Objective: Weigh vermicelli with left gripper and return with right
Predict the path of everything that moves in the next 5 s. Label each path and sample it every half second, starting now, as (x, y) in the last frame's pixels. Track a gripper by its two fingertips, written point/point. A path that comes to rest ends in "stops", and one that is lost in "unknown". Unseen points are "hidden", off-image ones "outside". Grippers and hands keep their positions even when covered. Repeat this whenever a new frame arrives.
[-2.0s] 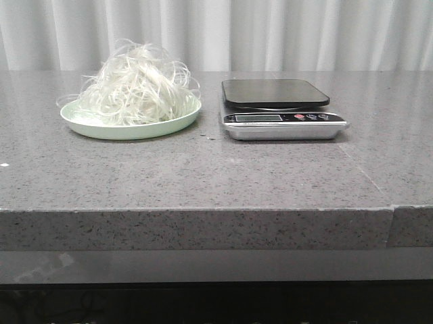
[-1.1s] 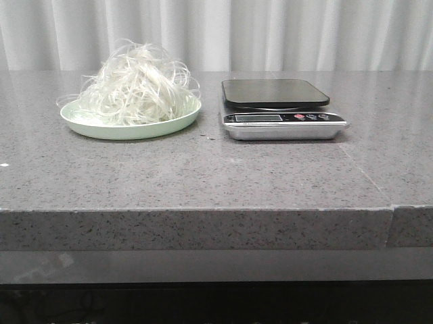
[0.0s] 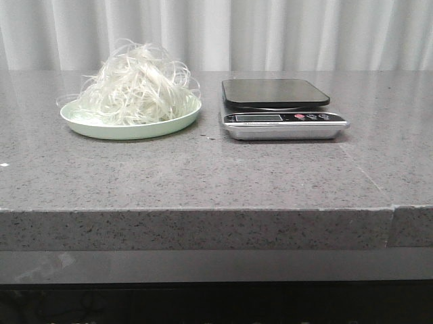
white vermicelli bundle: (135, 91) (135, 91) (135, 91) (135, 91) (135, 91) (135, 92) (136, 90) (137, 68) (162, 54) (227, 55) (268, 57)
left gripper: outside outside outside outside outside (99, 42)/(153, 48) (121, 72)/(161, 79) (129, 40)/(152, 44) (160, 19)/(172, 22) (227, 16)/(238, 18) (269, 14)/(279, 16)

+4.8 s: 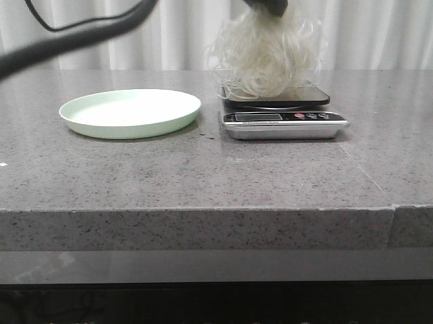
white vermicelli bundle: (268, 55) (269, 59) (269, 63) (269, 63) (269, 63) (269, 64) (267, 67) (267, 69) (216, 36) (170, 29) (147, 61)

